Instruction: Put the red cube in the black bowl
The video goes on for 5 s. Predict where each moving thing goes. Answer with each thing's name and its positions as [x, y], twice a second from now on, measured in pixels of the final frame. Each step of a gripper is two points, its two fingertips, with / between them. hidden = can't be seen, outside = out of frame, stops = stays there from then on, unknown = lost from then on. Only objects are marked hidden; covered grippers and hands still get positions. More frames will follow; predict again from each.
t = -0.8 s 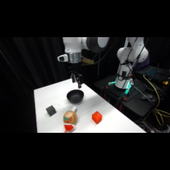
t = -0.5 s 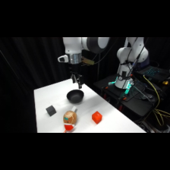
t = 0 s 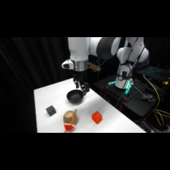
red cube: [97, 117] [97, 117] [97, 117] [97, 117] [97, 117] [97, 117] [97, 118] [97, 118] [94, 112] [90, 103] [85, 94]
black robot gripper: [85, 95]/[77, 88] [90, 102]/[82, 94] [94, 109]/[86, 101] [98, 114]/[89, 104] [100, 116]/[91, 106] [102, 118]/[92, 108] [102, 119]/[93, 110] [101, 121]/[94, 113] [97, 115]/[91, 108] [92, 106]/[87, 100] [87, 97]/[83, 92]

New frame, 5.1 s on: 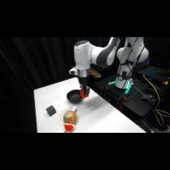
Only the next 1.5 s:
red cube: [84, 93] [81, 95] [77, 97] [76, 97]
black robot gripper: [86, 95]/[82, 91] [82, 96]/[79, 92] [78, 97]/[76, 93] [76, 96]/[75, 90]

